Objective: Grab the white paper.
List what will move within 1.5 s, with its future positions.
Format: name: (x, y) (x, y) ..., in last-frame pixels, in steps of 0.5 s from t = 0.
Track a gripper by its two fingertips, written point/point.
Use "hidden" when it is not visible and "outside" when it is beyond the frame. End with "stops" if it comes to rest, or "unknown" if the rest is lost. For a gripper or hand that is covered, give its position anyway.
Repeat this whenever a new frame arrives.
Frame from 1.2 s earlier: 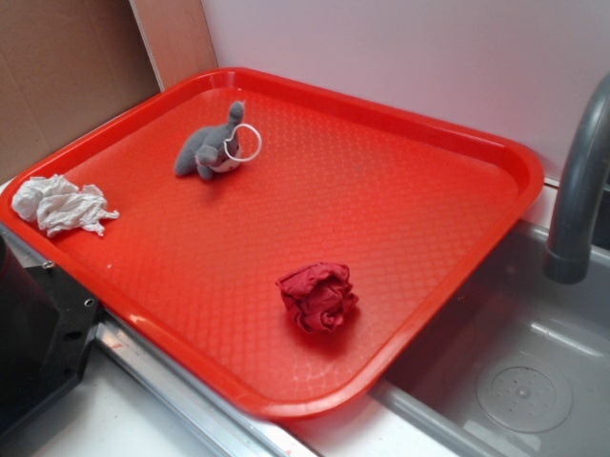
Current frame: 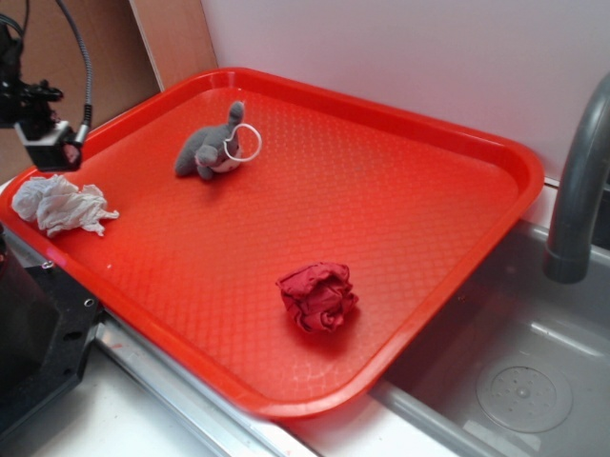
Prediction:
crumpled white paper: (62, 205) (66, 208) (71, 201) (107, 116)
robot's right gripper: outside/(64, 167) (34, 202)/(98, 200) (69, 209)/(100, 210) (123, 104)/(138, 112)

